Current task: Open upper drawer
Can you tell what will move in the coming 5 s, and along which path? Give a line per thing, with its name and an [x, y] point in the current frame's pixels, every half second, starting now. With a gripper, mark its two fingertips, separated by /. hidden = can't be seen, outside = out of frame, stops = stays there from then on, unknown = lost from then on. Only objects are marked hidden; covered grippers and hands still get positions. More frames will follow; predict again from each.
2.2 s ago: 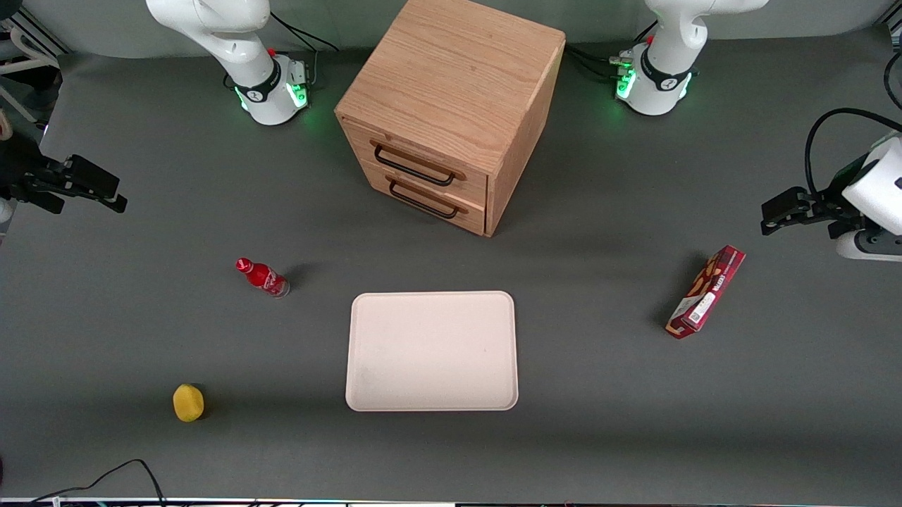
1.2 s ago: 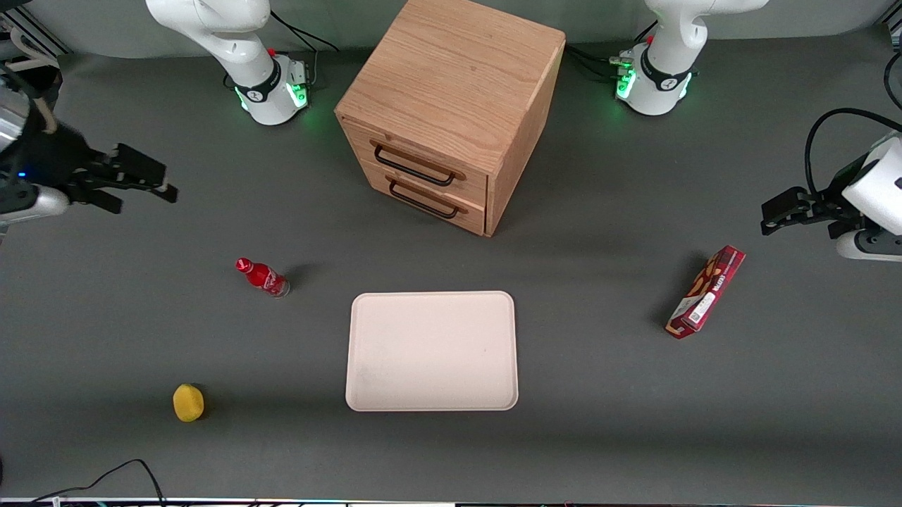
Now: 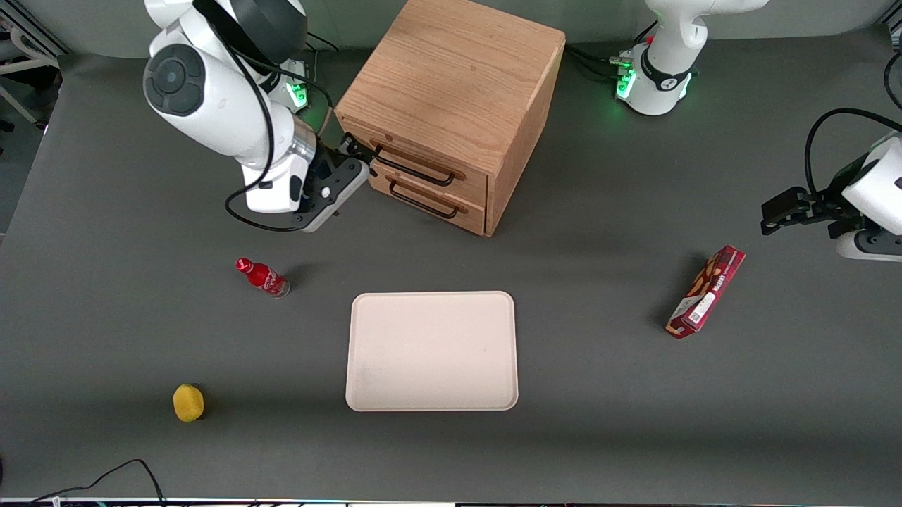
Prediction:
gripper: [338, 210]/[373, 175] [366, 201]/[397, 166] [381, 199]/[411, 164] [390, 196]/[418, 161] [391, 198]/[416, 161] [391, 199]/[416, 162] [393, 201]/[417, 164] [393, 202]/[418, 166] [391, 207]/[416, 171] stops

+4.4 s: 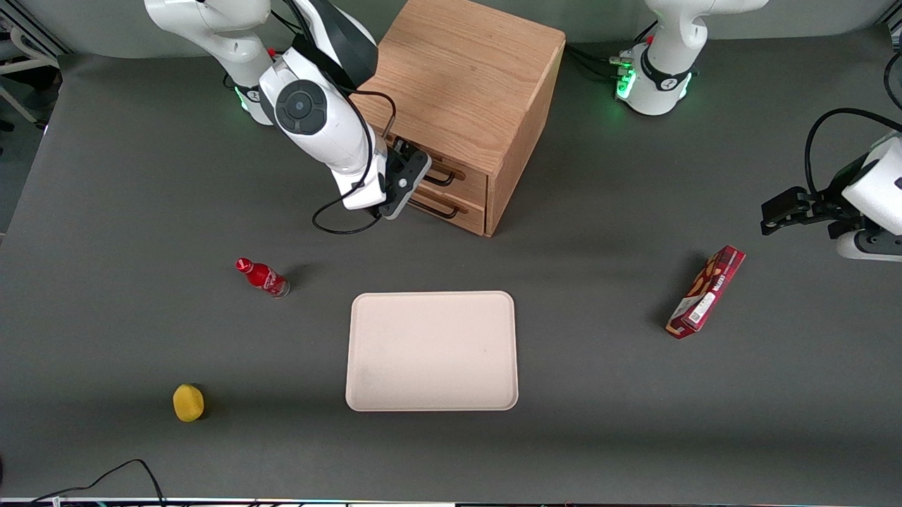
wooden upper drawer with black handle: [440, 110] [439, 111] [438, 114] [434, 124] [430, 131] [422, 147] [416, 158] [410, 169] [405, 179] [400, 188] [394, 200]
gripper: [392, 207]/[416, 171] [394, 209]/[418, 174] [395, 215]/[419, 179] [390, 224]/[414, 187] [383, 233]/[408, 197] [370, 250]/[396, 214] [362, 263]/[388, 227] [353, 275]/[380, 239] [344, 287]/[371, 251] [339, 296]/[366, 260] [329, 307]/[357, 271]

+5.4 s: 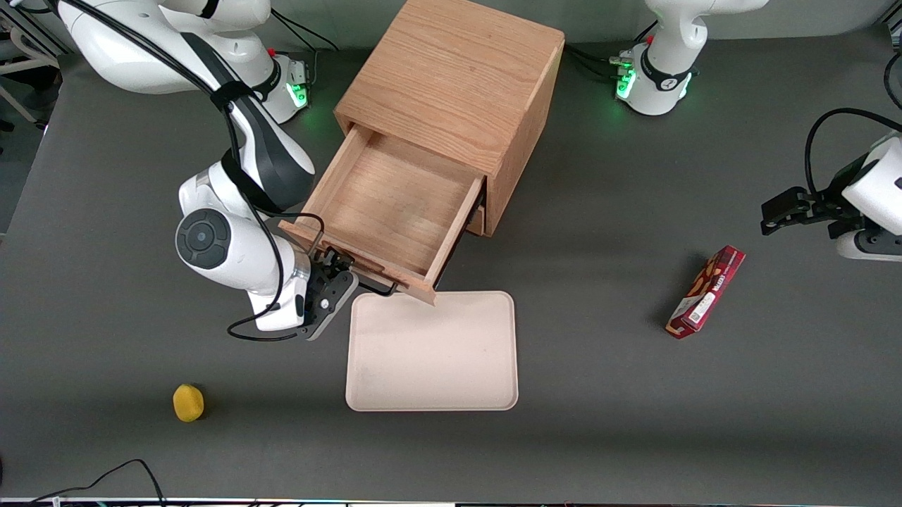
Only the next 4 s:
gripper: [323, 314]/[351, 278] [321, 319]/[349, 283] [319, 320]/[348, 284] [316, 316]/[345, 278] [314, 307]/[344, 270] [277, 277]/[314, 237] [197, 241]/[245, 206] [129, 204]/[186, 186] [89, 174]/[144, 166]

